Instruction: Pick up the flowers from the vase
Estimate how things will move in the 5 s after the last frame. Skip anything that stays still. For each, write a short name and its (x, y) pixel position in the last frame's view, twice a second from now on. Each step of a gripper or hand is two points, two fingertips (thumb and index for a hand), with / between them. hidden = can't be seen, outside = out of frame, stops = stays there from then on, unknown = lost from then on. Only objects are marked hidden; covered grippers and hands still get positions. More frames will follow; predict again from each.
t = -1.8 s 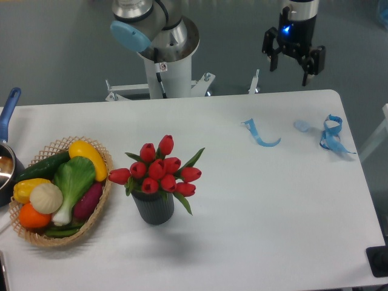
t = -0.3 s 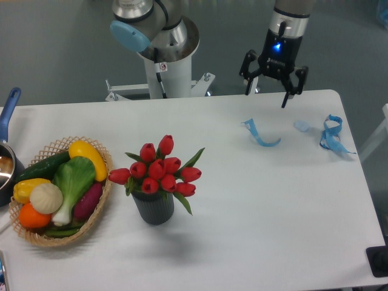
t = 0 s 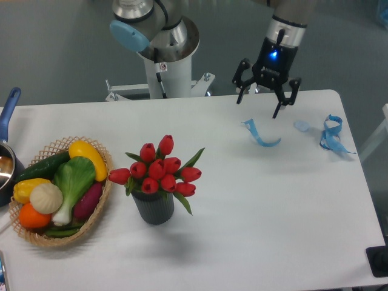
gripper: (272, 117)/(239, 104) (249, 132)/(216, 115) (225, 144)/(193, 122) (207, 172)/(178, 148) (198, 180)/(170, 155) (189, 186)/(163, 160) (176, 188)/(152, 162) (173, 191)/(149, 164) (165, 190)/(143, 164) (158, 188)/(145, 172) (153, 183)/(149, 177)

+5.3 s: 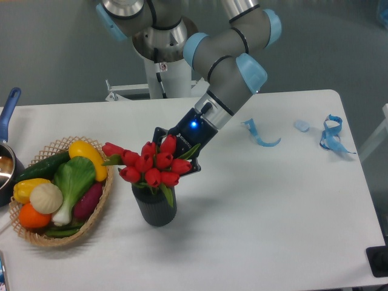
red tulip bouquet: (151, 168) (152, 163) (154, 158) (159, 151) (166, 141) (175, 132) (185, 123) (195, 114) (237, 110) (282, 108) (328, 107)
human hand: outside outside outside (4, 226)/(0, 231) (0, 214)/(0, 221) (0, 221)/(0, 228) (1, 230)/(0, 237) (2, 239)/(0, 246) outside outside outside
gripper: (154, 181)/(149, 175) (152, 174)/(147, 169) (155, 169)/(150, 164) (160, 160)/(154, 155) (166, 154)/(160, 148) (173, 145)/(166, 140) (180, 137)/(173, 132) (189, 131)/(182, 126) (243, 117)/(235, 113) (318, 117)/(310, 114) (330, 123)/(322, 121)

